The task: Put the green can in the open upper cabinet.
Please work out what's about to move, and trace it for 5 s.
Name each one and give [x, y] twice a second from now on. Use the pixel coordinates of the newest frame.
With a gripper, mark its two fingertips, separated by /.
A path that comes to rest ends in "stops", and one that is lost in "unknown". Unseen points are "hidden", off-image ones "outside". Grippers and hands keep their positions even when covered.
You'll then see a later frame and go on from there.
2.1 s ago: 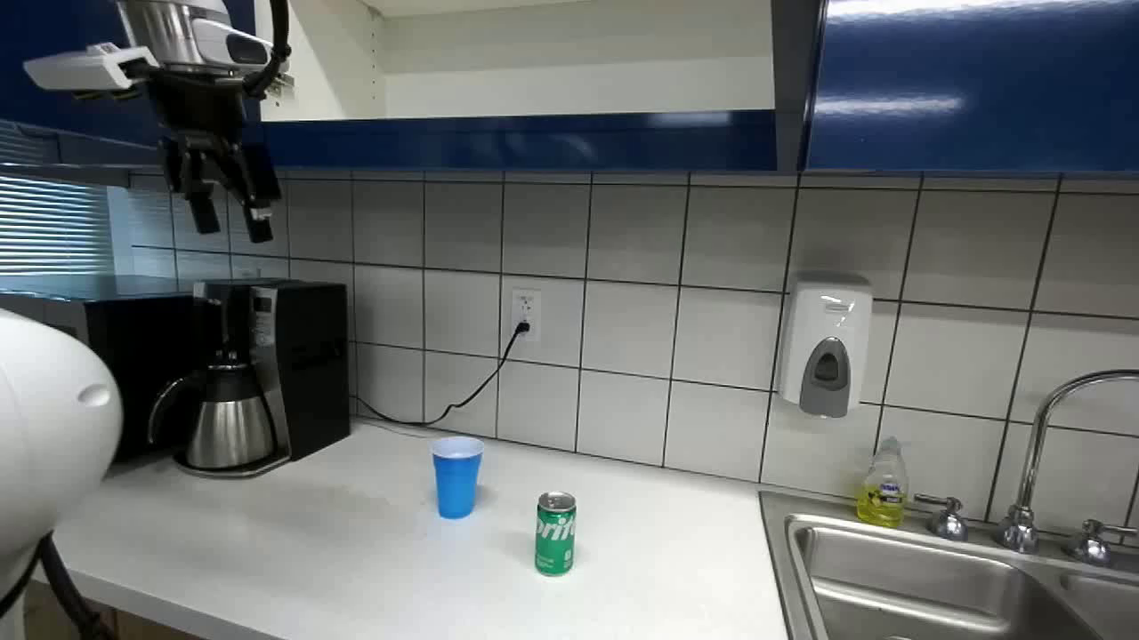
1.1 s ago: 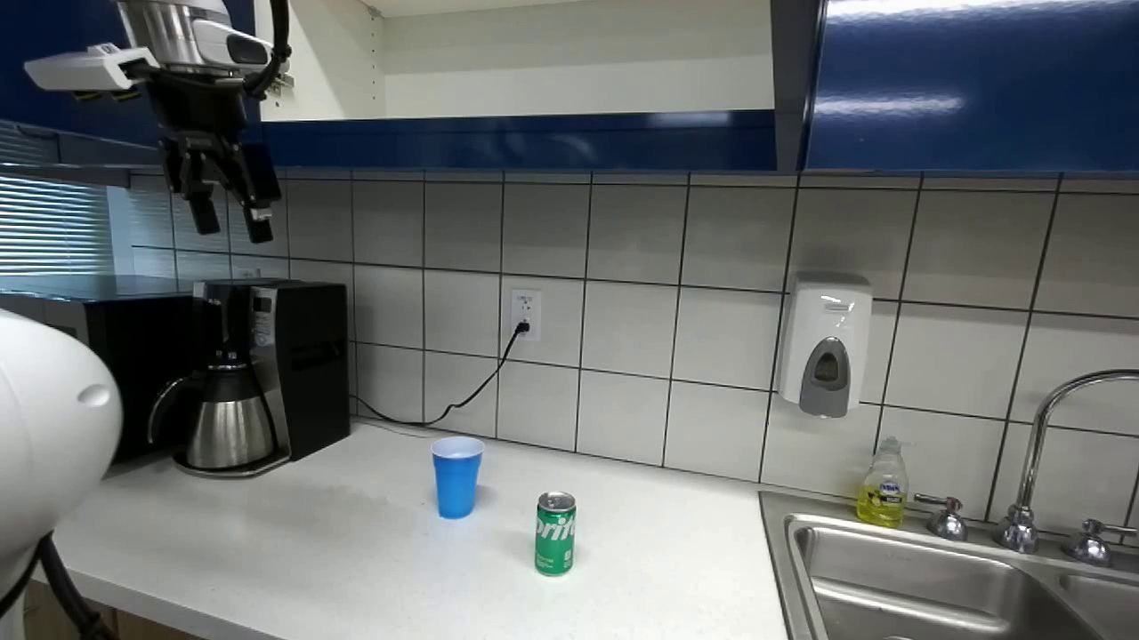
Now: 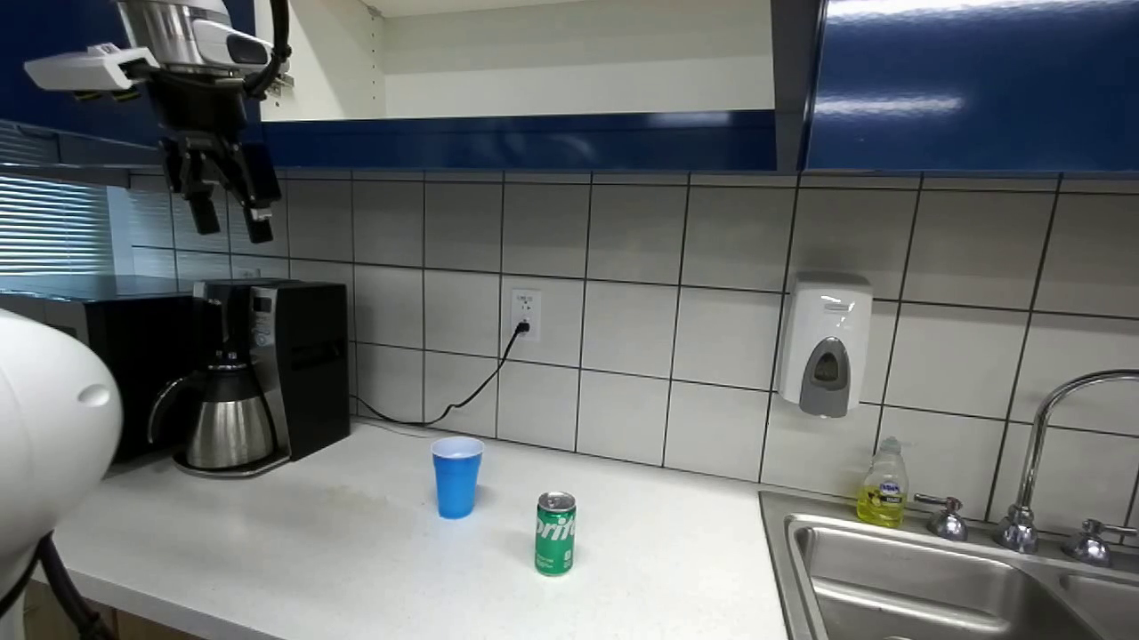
gripper: [266, 240]/[213, 234] [266, 240]/[213, 234] [266, 240]/[213, 234] [267, 243]/[214, 236] [280, 249]/[228, 244] [313, 285]/[265, 279] [350, 326]/[304, 320] [387, 369]/[343, 361] [415, 395]/[370, 385] [452, 423]/[407, 413] [480, 456]/[434, 444]

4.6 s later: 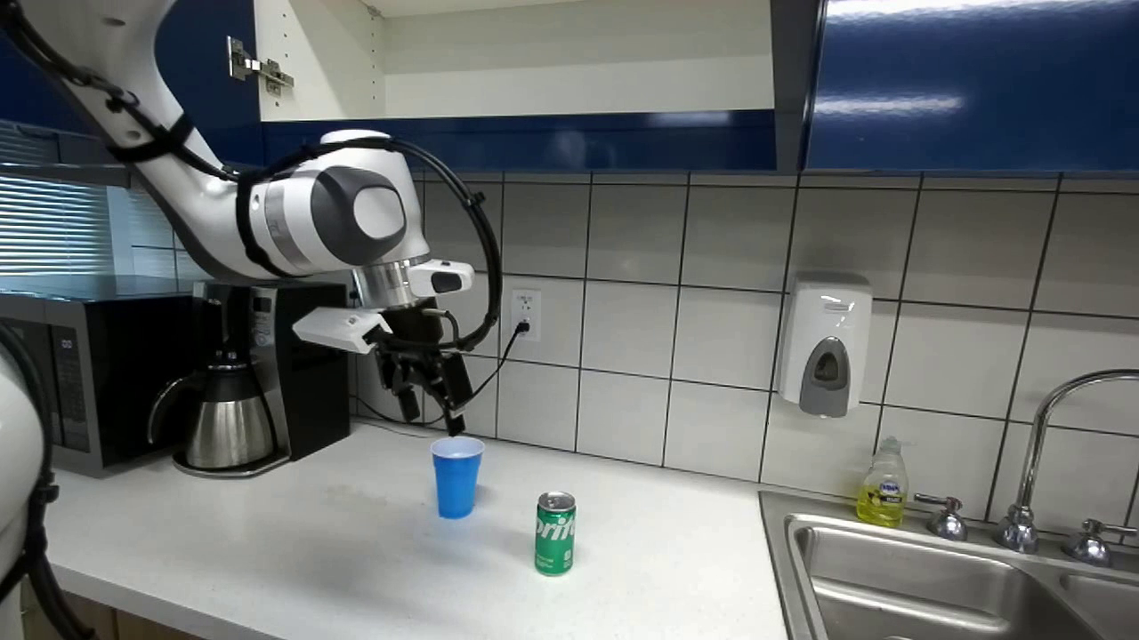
green soda can: [555, 533] [555, 533] [555, 533] [555, 533] [555, 533] [555, 533] [555, 533] [557, 533] [559, 532] [559, 527] [525, 515]
gripper: [458, 430]/[413, 420] [485, 462]/[440, 449] [515, 491]/[468, 476] [528, 520]/[480, 504] [542, 528]/[494, 511] [557, 535]/[511, 518] [571, 540]/[528, 523] [573, 540]/[530, 524] [572, 536]/[540, 524] [571, 532]/[543, 522] [539, 525]/[513, 515]

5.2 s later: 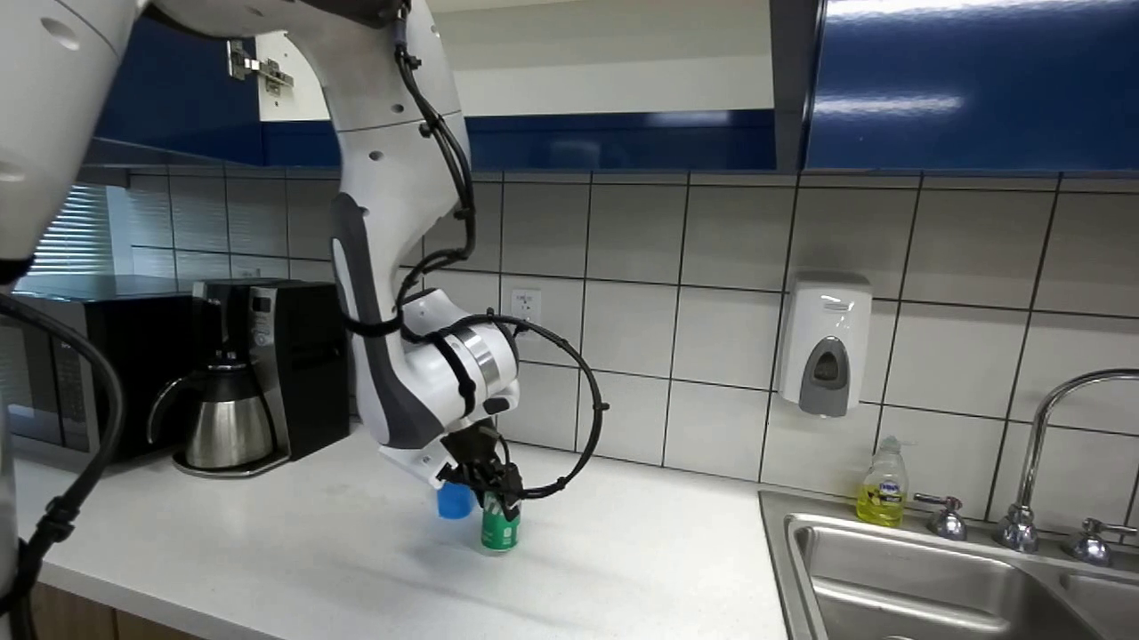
green soda can: [502, 508] [440, 485] [409, 426] [382, 362] [359, 297] [339, 230] [324, 174] [320, 131] [319, 96] [326, 69] [333, 60]
gripper: [512, 516]/[487, 506] [452, 492]/[425, 482] [416, 434]/[388, 430] [398, 362]/[369, 362] [374, 295]/[345, 298] [355, 228]/[326, 234] [339, 169]/[310, 177] [334, 121]/[305, 128] [336, 88]/[307, 95] [341, 62]/[312, 69] [348, 51]/[320, 59]

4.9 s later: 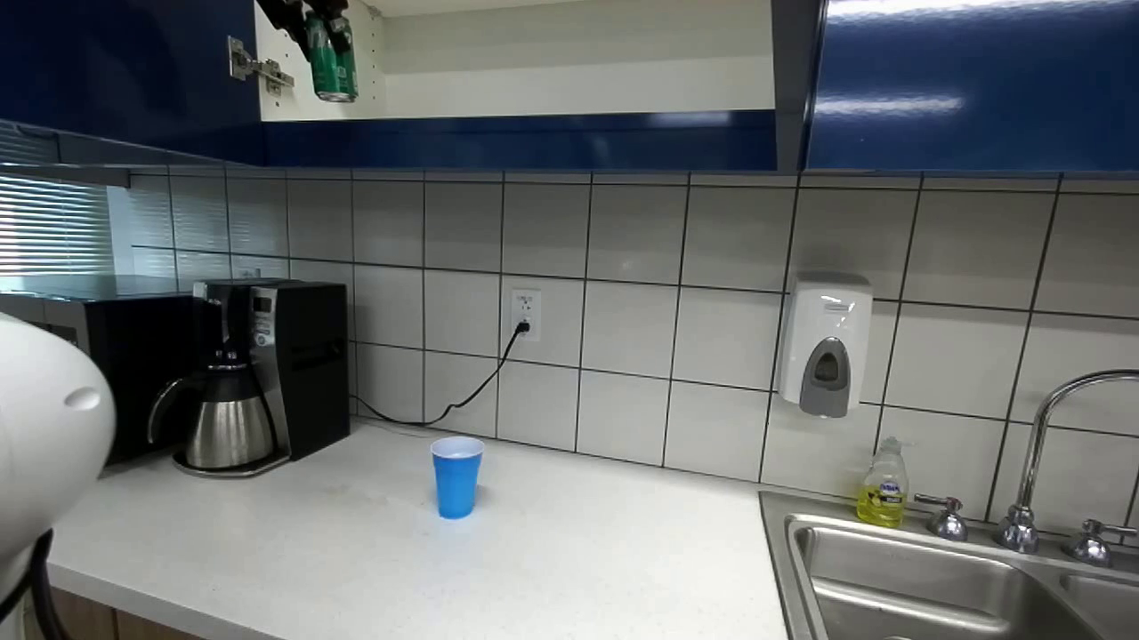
green soda can: [331, 60] [348, 59] [363, 68] [378, 77] [387, 84] stops
gripper: [346, 52]/[318, 59] [362, 51]/[334, 59] [375, 55]/[349, 63] [392, 74]/[367, 80] [401, 82]/[377, 88] [407, 74]/[371, 82] [400, 64]/[362, 72] [382, 51]/[344, 59] [351, 36]/[310, 45] [329, 47]/[287, 56] [320, 89]/[277, 98]

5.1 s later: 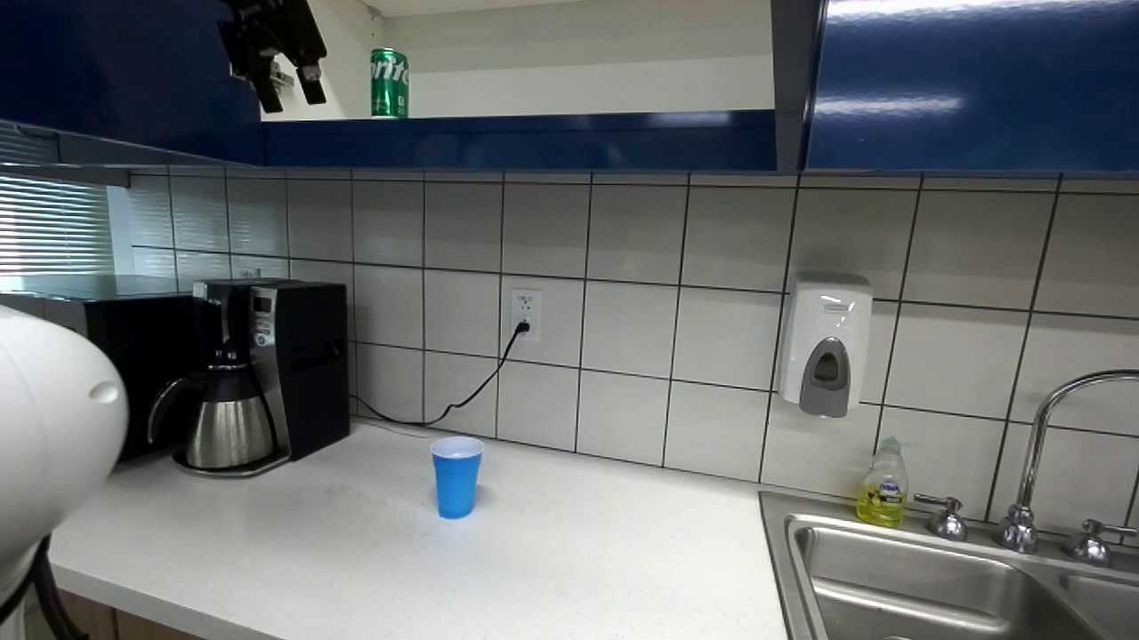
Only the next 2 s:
gripper: [321, 104]/[277, 113] [331, 166]/[286, 172] [337, 226]/[291, 230] [334, 256]/[287, 258] [333, 255]/[286, 257]

